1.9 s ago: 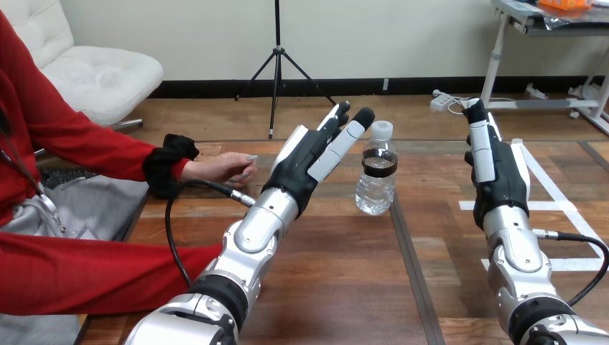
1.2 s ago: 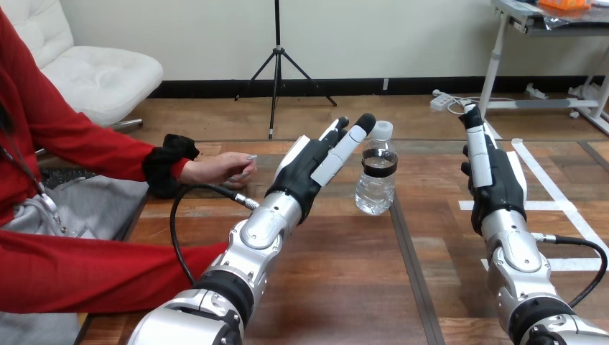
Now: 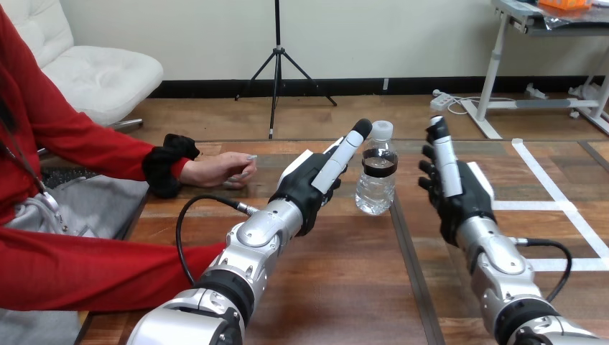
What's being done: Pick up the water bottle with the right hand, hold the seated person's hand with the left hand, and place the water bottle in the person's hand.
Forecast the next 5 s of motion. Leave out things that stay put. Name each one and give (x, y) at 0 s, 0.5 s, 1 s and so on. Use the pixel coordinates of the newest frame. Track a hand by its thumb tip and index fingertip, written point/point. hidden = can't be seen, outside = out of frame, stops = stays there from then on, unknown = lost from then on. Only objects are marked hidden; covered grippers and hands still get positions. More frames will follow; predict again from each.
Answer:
left robot hand: (365, 122)/(346, 140) (362, 121)/(350, 143) (365, 121)/(363, 144) (369, 122)/(375, 144) (374, 123)/(384, 142) (366, 147)/(390, 165) (358, 171)/(395, 187) (346, 181)/(393, 191) (328, 175)/(370, 178) (309, 167)/(344, 167) (298, 160)/(330, 160)
right robot hand: (436, 120)/(429, 132) (424, 123)/(418, 136) (420, 124)/(412, 137) (418, 131)/(406, 142) (420, 145)/(402, 153) (419, 159)/(394, 161) (418, 173)/(387, 169) (421, 181)/(387, 172) (431, 183)/(400, 172) (445, 182)/(417, 170) (458, 178)/(431, 168)
human hand (with ring) on the left: (263, 243)/(260, 255) (263, 243)/(260, 255) (263, 243)/(260, 255) (263, 243)/(260, 255) (263, 243)/(260, 255) (263, 243)/(260, 255) (263, 242)/(261, 255) (263, 242)/(261, 254) (261, 242)/(259, 254) (255, 239)/(254, 252) (248, 235)/(249, 247)

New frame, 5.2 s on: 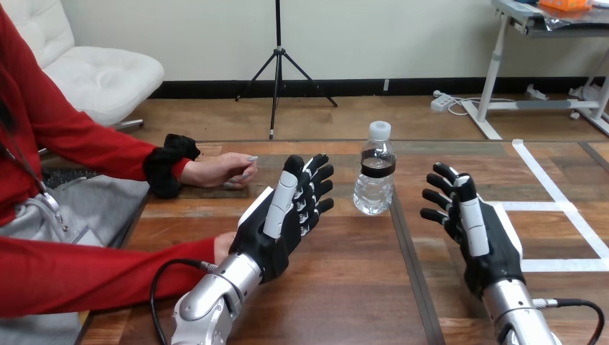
left robot hand: (296, 158)/(326, 157) (300, 150)/(325, 151) (316, 139)/(335, 144) (337, 129)/(349, 141) (353, 124)/(359, 142) (359, 121)/(359, 143) (362, 122)/(360, 145) (365, 124)/(367, 145) (369, 124)/(377, 144) (364, 143)/(384, 160) (358, 162)/(390, 176)
right robot hand: (463, 177)/(436, 167) (471, 172)/(445, 163) (465, 159)/(447, 152) (454, 138)/(446, 138) (447, 121)/(440, 131) (438, 118)/(432, 128) (430, 121)/(424, 132) (424, 125)/(417, 137) (420, 128)/(410, 140) (431, 147)/(413, 152) (442, 167)/(416, 165)
human hand (with ring) on the left: (246, 233)/(247, 246) (219, 213)/(225, 224) (227, 141)/(237, 152) (276, 55)/(290, 60) (331, 52)/(343, 46) (353, 60)/(362, 55) (358, 80)/(369, 79) (279, 100)/(294, 111) (152, 114)/(169, 143) (167, 146)/(178, 170) (181, 179)/(186, 197)

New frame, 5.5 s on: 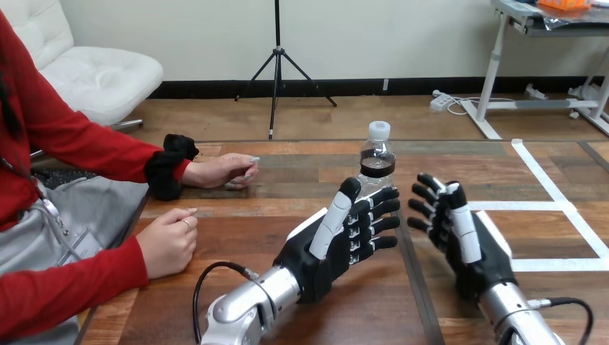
left robot hand: (353, 181)/(397, 192) (345, 188)/(387, 189) (344, 209)/(385, 207) (364, 242)/(402, 238) (380, 255)/(412, 243) (400, 277)/(419, 251) (399, 298)/(418, 259) (387, 310)/(410, 265) (364, 316)/(394, 268) (344, 327)/(378, 276) (331, 333)/(366, 281)
right robot hand: (453, 187)/(420, 177) (455, 177)/(438, 153) (448, 161)/(450, 124) (414, 145)/(428, 97) (377, 139)/(400, 86) (359, 137)/(382, 86) (353, 141)/(377, 92) (351, 150)/(374, 102) (352, 153)/(376, 108) stops

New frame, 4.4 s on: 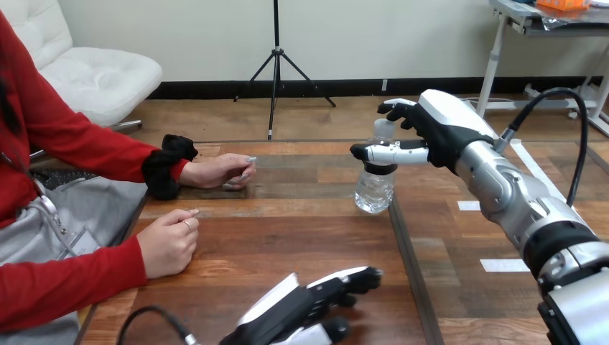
clear water bottle with black band: (379, 169) (379, 170) (379, 171) (378, 172) (373, 175) (369, 181) (372, 201) (387, 211) (390, 209) stops
left robot hand: (346, 326)/(381, 274) (333, 332)/(369, 280) (321, 338)/(357, 285) (310, 343)/(347, 290) (311, 338)/(345, 286) (310, 327)/(344, 280) (307, 316)/(342, 272) (303, 307)/(339, 265) (302, 305)/(338, 264) stops
right robot hand: (353, 150)/(379, 108) (351, 149)/(378, 108) (348, 149)/(377, 108) (345, 148)/(376, 109) (341, 144)/(370, 113) (338, 141)/(365, 118) (336, 145)/(366, 129) (343, 153)/(375, 138) (352, 155)/(379, 137) (358, 151)/(381, 129) (361, 142)/(382, 114)
human hand (black scrunchie) on the right: (255, 158)/(253, 170) (257, 158)/(255, 170) (259, 158)/(257, 170) (261, 158)/(259, 170) (261, 159)/(259, 170) (261, 159)/(259, 170) (261, 159)/(259, 170) (261, 159)/(259, 170) (260, 159)/(258, 170) (242, 170)/(244, 178) (200, 197)/(213, 198)
human hand (with ring) on the left: (198, 212)/(197, 225) (200, 211)/(199, 225) (201, 211)/(200, 224) (203, 211)/(202, 224) (203, 211)/(202, 224) (203, 210)/(202, 224) (203, 210)/(202, 224) (203, 210)/(202, 224) (202, 210)/(201, 224) (205, 213)/(204, 227) (217, 221)/(214, 234)

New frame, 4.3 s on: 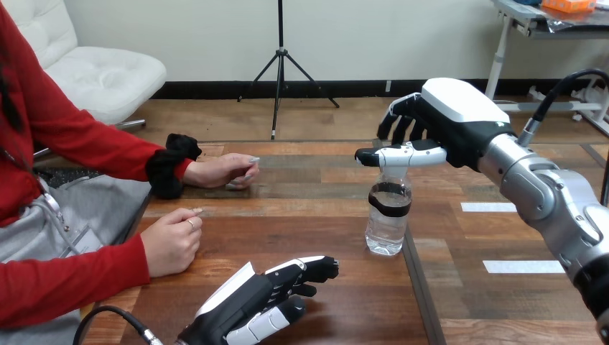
left robot hand: (302, 305)/(338, 264) (303, 302)/(338, 263) (304, 299)/(338, 262) (306, 294)/(339, 259) (313, 285)/(345, 253) (311, 282)/(345, 250) (302, 282)/(338, 246) (285, 283)/(324, 243) (270, 287)/(311, 241) (257, 291)/(300, 240) (253, 292)/(298, 237)
right robot hand: (357, 155)/(381, 135) (360, 145)/(381, 120) (363, 136)/(382, 105) (366, 125)/(384, 91) (370, 119)/(387, 82) (384, 114)/(401, 61) (400, 114)/(426, 52) (403, 124)/(438, 65) (394, 140)/(433, 82) (383, 154)/(423, 97) (379, 165)/(419, 116)
human hand (black scrunchie) on the right: (259, 159)/(257, 170) (217, 186)/(226, 190) (175, 213)/(194, 210) (138, 234)/(164, 228) (157, 221)/(175, 213) (171, 213)/(183, 208) (171, 211)/(181, 206) (168, 208)/(180, 205) (176, 209)/(190, 206) (188, 212)/(206, 209) (236, 167)/(234, 177)
human hand (with ring) on the left: (201, 211)/(200, 224) (212, 218)/(210, 231) (224, 225)/(220, 238) (233, 230)/(228, 244) (231, 231)/(226, 244) (218, 224)/(217, 234) (210, 210)/(210, 222) (206, 202)/(209, 213) (207, 207)/(213, 219) (212, 217)/(220, 231) (235, 218)/(237, 234)

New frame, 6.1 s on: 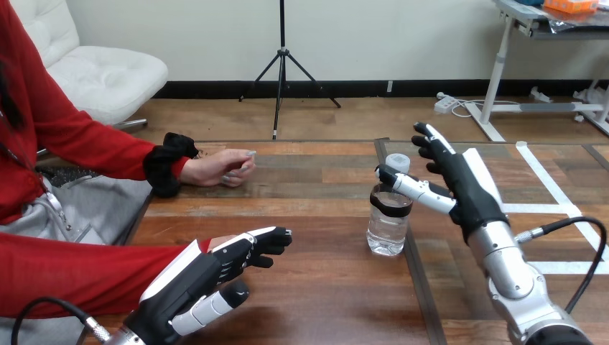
clear water bottle with black band: (389, 207) (389, 207) (389, 207) (389, 207) (389, 207) (389, 207) (389, 207) (382, 208) (378, 208) stops
left robot hand: (245, 289)/(290, 234) (242, 288)/(289, 232) (242, 287)/(290, 230) (238, 284)/(289, 223) (233, 284)/(286, 222) (228, 288)/(283, 227) (224, 287)/(281, 226) (220, 285)/(277, 222) (216, 290)/(274, 227) (213, 294)/(271, 231) (211, 295)/(270, 233)
right robot hand: (377, 171)/(416, 126) (371, 179)/(410, 137) (371, 187)/(410, 148) (366, 191)/(407, 155) (363, 195)/(405, 162) (362, 197)/(404, 169) (362, 197)/(403, 170) (353, 202)/(395, 175) (348, 203)/(391, 178) stops
human hand (black scrunchie) on the right: (255, 152)/(252, 166) (256, 156)/(253, 168) (255, 155)/(252, 167) (259, 160)/(256, 173) (260, 166)/(257, 179) (258, 172)/(256, 183) stops

